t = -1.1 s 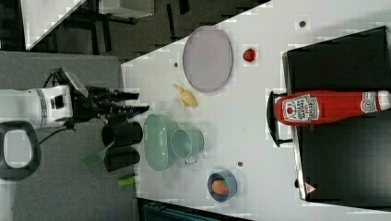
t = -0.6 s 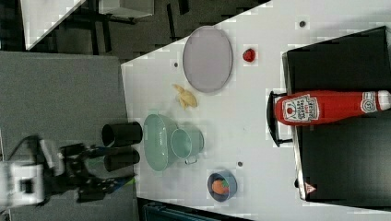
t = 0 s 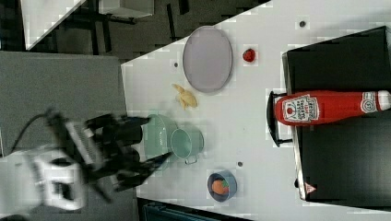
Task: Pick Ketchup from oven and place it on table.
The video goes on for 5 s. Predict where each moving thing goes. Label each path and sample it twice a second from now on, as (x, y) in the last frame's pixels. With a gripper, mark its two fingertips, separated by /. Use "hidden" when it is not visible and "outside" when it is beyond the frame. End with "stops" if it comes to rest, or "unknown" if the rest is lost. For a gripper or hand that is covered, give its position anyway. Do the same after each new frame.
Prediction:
red ketchup bottle: (328, 107) (328, 107) (328, 107) (328, 104) (329, 98) (330, 92) (310, 90) (260, 95) (209, 99) (188, 106) (218, 114)
robot gripper: (151, 119)/(173, 153) (207, 106)/(225, 142) (264, 92)/(278, 131) (296, 85)/(307, 124) (295, 85)/(306, 122) (295, 86)/(306, 120) (279, 90)/(289, 120) (238, 98)/(249, 122) (198, 107)/(209, 124) (181, 114)/(193, 127) (207, 117)/(218, 131)

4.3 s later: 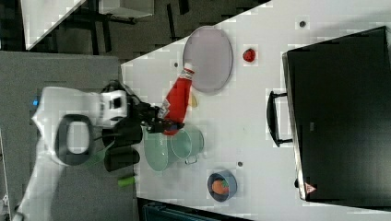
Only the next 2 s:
red ketchup bottle: (177, 103) (207, 111) (237, 119) (244, 121) (244, 122)
robot gripper: (172, 112)/(184, 125) (198, 116)/(209, 129) (224, 119)/(234, 133) (197, 107)/(210, 123) (154, 90)/(170, 109)

